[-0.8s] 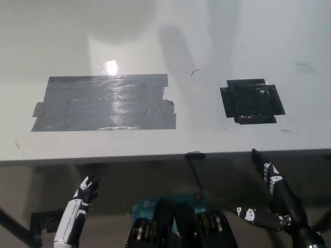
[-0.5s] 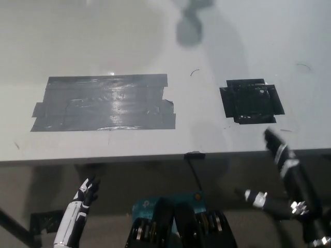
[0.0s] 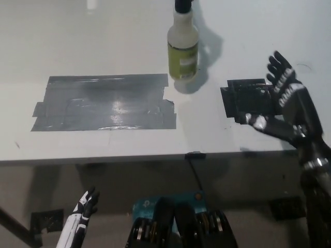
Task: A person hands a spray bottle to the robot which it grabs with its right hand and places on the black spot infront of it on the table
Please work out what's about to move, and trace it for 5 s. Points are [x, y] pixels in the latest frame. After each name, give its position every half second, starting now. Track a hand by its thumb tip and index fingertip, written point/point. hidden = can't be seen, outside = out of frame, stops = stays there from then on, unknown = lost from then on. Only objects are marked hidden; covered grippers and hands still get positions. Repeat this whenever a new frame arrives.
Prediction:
spray bottle with green label: [183, 36] [189, 31] [193, 31] [191, 33] [189, 31] [189, 32] [208, 37] [264, 39] [267, 63] [255, 71] [256, 70]
left robot hand: [98, 193]/[94, 187] [100, 191]/[95, 186] [100, 190]/[96, 185] [101, 190]/[96, 184] [101, 189]/[97, 183] [102, 187]/[97, 181] [102, 184]/[97, 178] stops
right robot hand: [236, 116]/[276, 51] [208, 91]/[240, 42] [181, 65]/[212, 21] [170, 61]/[201, 18] [168, 57]/[198, 25] [168, 53]/[197, 29] [186, 55]/[215, 34] [238, 53]/[271, 38] [241, 73]/[274, 65] [232, 83]/[263, 70] [233, 100]/[269, 70]

